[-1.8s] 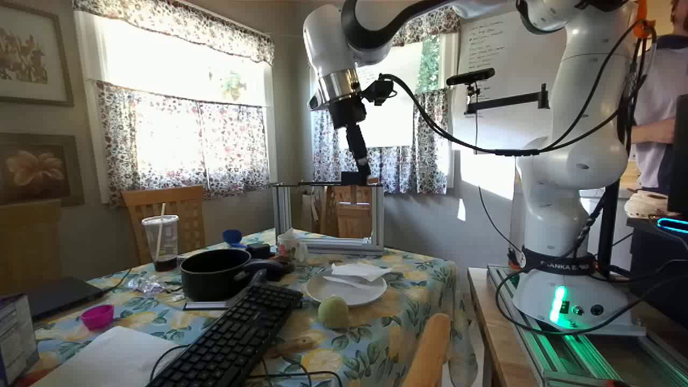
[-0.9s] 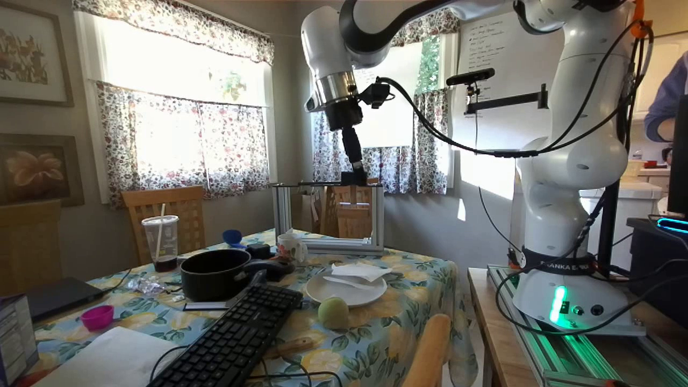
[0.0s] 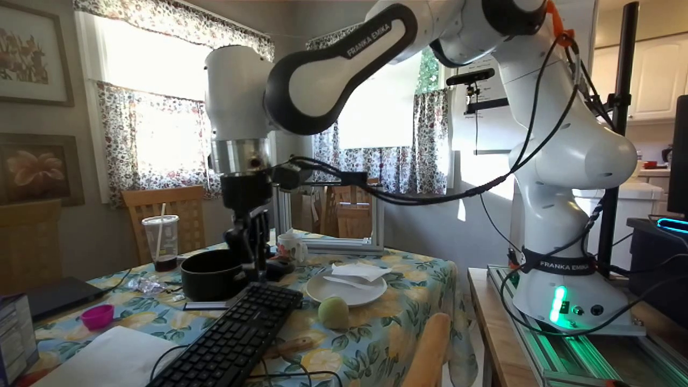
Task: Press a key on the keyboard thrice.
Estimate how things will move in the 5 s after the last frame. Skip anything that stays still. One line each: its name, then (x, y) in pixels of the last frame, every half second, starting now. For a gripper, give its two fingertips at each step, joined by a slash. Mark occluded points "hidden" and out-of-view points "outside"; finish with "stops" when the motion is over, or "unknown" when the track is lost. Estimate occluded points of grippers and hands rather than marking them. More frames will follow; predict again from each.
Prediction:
gripper: (261, 266)/(254, 277) (215, 327)/(214, 327) (205, 338)/(205, 338) (183, 351)/(182, 351) (168, 366)/(168, 366) (157, 369)/(156, 369) (167, 355)/(167, 355) (181, 356)/(181, 356) (183, 364)/(183, 364) (183, 368)/(183, 368) (182, 371)/(182, 371)

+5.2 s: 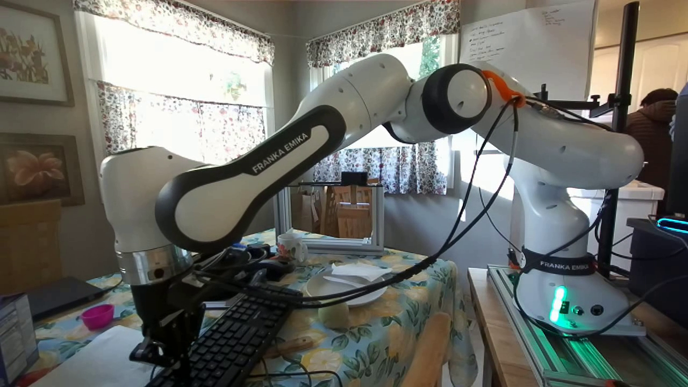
gripper: (184, 372)/(183, 373) (184, 373)/(183, 373) (169, 374)/(169, 374) (172, 374)/(172, 374) (180, 371)/(180, 372) (183, 372)/(183, 372) (185, 373)/(185, 373) (176, 371)/(175, 371) (169, 368)/(169, 369) (171, 367)/(171, 368) (176, 371)/(175, 372)

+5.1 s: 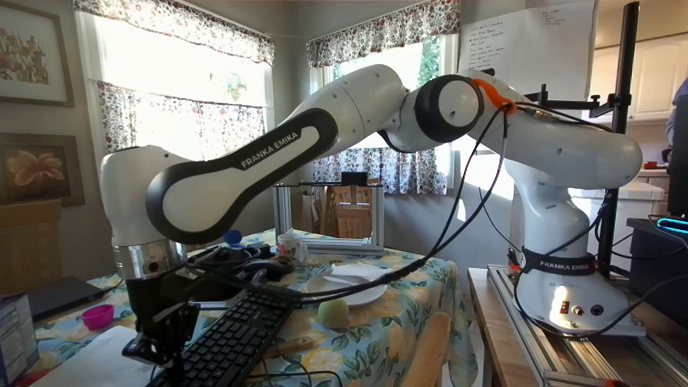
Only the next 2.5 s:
gripper: (177, 372)/(176, 373) (181, 373)/(180, 373) (183, 373)/(182, 374) (172, 363)/(170, 365) (180, 313)/(153, 334) (217, 262)/(179, 294)

